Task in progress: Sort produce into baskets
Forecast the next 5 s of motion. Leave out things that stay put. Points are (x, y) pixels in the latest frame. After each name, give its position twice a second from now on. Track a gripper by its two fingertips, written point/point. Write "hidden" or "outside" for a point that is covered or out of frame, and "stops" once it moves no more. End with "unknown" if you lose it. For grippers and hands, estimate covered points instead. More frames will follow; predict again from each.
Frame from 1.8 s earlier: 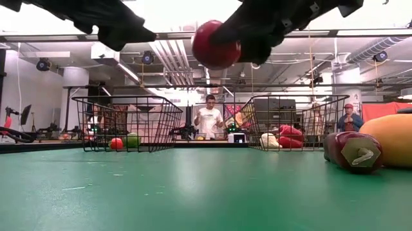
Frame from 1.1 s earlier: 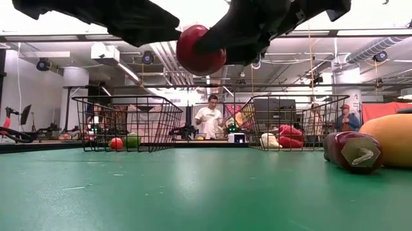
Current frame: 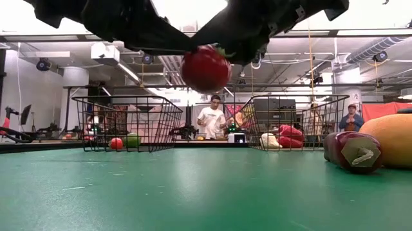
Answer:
red tomato: (206, 69) (196, 95) (187, 121) (190, 138) (185, 137) (159, 135) (165, 135) (135, 135) (136, 135) (127, 135) (129, 137)
robot's left gripper: (199, 50)/(194, 46) (188, 70)/(185, 68) (166, 75)/(162, 74) (111, 70)/(99, 66) (105, 82)/(93, 77) (112, 94)/(100, 90) (128, 110)/(121, 109) (130, 132)/(124, 132) (115, 113)/(107, 111) (136, 99)/(128, 98) (133, 123)/(115, 126)
robot's right gripper: (194, 43)/(196, 63) (196, 49)/(200, 70) (202, 59)/(206, 79) (201, 102)/(200, 121) (200, 161)/(201, 162) (193, 157)/(194, 155) (200, 137)/(199, 126) (188, 121)/(192, 117) (143, 78)/(152, 90) (178, 83)/(181, 94) (184, 95)/(186, 104)

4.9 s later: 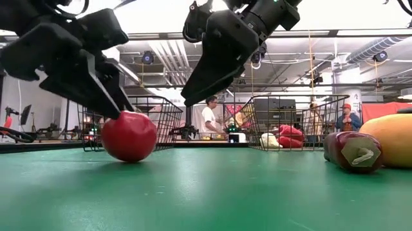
red tomato: (129, 137) (130, 137) (143, 90) (148, 66) (147, 92) (151, 113) (154, 120) (156, 136) stops
robot's left gripper: (132, 117)/(115, 117) (142, 138)/(126, 144) (148, 111)/(141, 115) (153, 50)/(155, 55) (146, 98)/(151, 96) (151, 117)/(156, 117) (154, 122)/(160, 122) (154, 121)/(161, 120) (163, 81)/(166, 70) (149, 23)/(152, 11) (140, 9)/outside
robot's right gripper: (184, 95)/(186, 105) (185, 98)/(187, 108) (192, 101)/(193, 110) (201, 61)/(203, 74) (202, 61)/(204, 74) (204, 66)/(205, 78) (206, 70)/(207, 81) (206, 70)/(207, 81) (248, 52)/(243, 70) (345, 53)/(311, 76) (388, 107)/(321, 110)

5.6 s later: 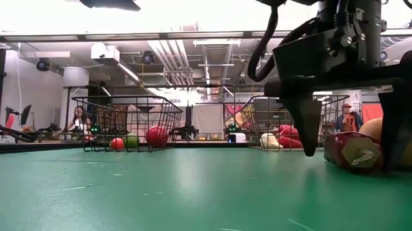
purple eggplant: (352, 152) (318, 137) (245, 64) (283, 72) (288, 103) (289, 120) (294, 142) stops
robot's left gripper: (140, 10)/outside (140, 11)/outside (138, 12)/(144, 0) (138, 13)/outside (138, 14)/(144, 1) (137, 15)/(143, 2) (138, 16)/(142, 3) (111, 22)/outside outside outside outside
robot's right gripper: (381, 179)/(311, 163) (334, 169)/(302, 161) (242, 70)/(237, 69) (279, 79)/(283, 78) (279, 109)/(279, 109) (279, 113)/(279, 113) (275, 105)/(277, 106) (263, 60)/(264, 67) (251, 41)/(250, 52) (250, 51)/(249, 61) (250, 50)/(248, 61)

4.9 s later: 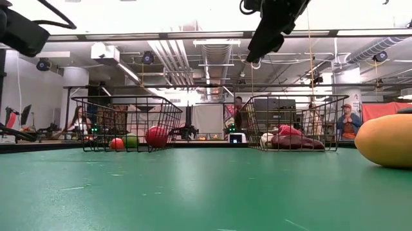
robot's left gripper: outside outside outside (56, 73)/(50, 54) outside outside outside outside outside outside outside
robot's right gripper: (250, 50)/(248, 61) (249, 49)/(248, 61) (249, 49)/(248, 60) (248, 48)/(246, 59) (219, 27)/(216, 35) outside outside outside outside outside outside

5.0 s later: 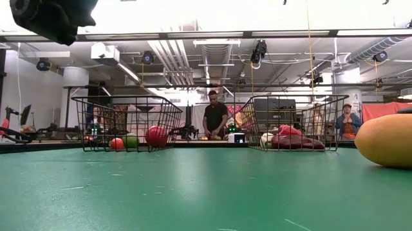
dark red apple: hidden hidden hidden hidden hidden hidden hidden hidden (248, 11) (229, 35) (212, 42)
robot's left gripper: outside outside outside outside outside outside outside outside outside (219, 16)/(211, 36) (200, 24)/(195, 31)
robot's right gripper: outside outside outside outside outside outside outside outside (234, 5)/(230, 32) (208, 39)/(208, 70) (185, 50)/(189, 74)

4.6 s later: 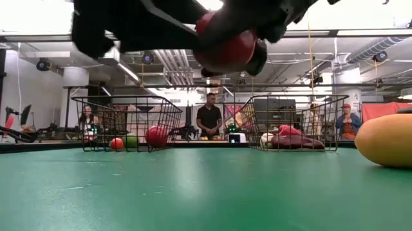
dark red apple: (224, 41) (209, 43) (194, 44) (196, 46) (196, 47) (194, 40) (193, 36) (193, 33) (175, 27) (145, 20) (141, 56)
robot's left gripper: (214, 18)/(205, 38) (199, 28)/(195, 33) (199, 22)/(201, 22) (200, 25)/(202, 22) (200, 27)/(203, 26) (196, 18)/(194, 47) (197, 20)/(191, 60) (196, 22)/(193, 52) (179, 34)/(180, 58) (146, 16)/(154, 30) (141, 54)/(145, 60)
robot's right gripper: (202, 46)/(204, 77) (183, 49)/(185, 72) (171, 39)/(172, 61) (174, 43)/(173, 65) (174, 43)/(173, 65) (170, 36)/(171, 59) (173, 30)/(172, 62) (173, 30)/(173, 66) (190, 20)/(190, 58) (195, 19)/(200, 49) (195, 22)/(199, 52)

